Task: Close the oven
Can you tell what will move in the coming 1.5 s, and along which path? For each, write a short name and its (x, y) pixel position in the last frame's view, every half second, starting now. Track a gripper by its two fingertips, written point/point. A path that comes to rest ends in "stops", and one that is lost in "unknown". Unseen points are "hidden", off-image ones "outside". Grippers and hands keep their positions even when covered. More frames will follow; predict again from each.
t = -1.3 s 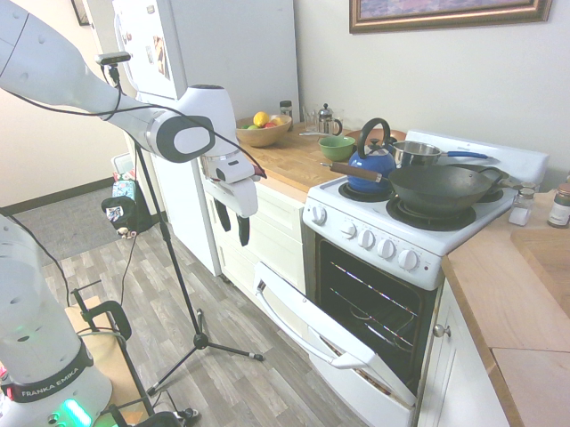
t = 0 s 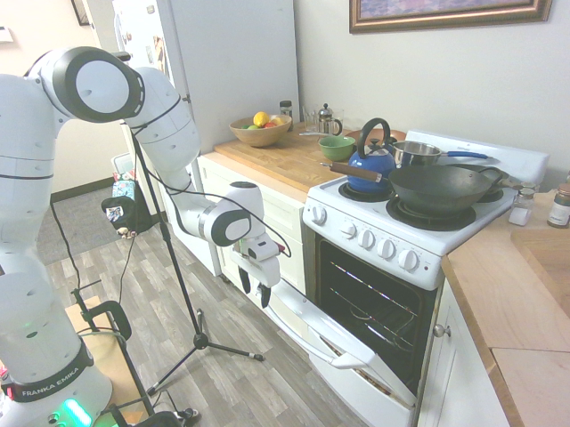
white oven door: (326, 334) (333, 334) (348, 330) (354, 324)
gripper: (266, 303)/(251, 290) (290, 309)/(277, 294) (297, 284)/(284, 271) (307, 266)/(293, 254)

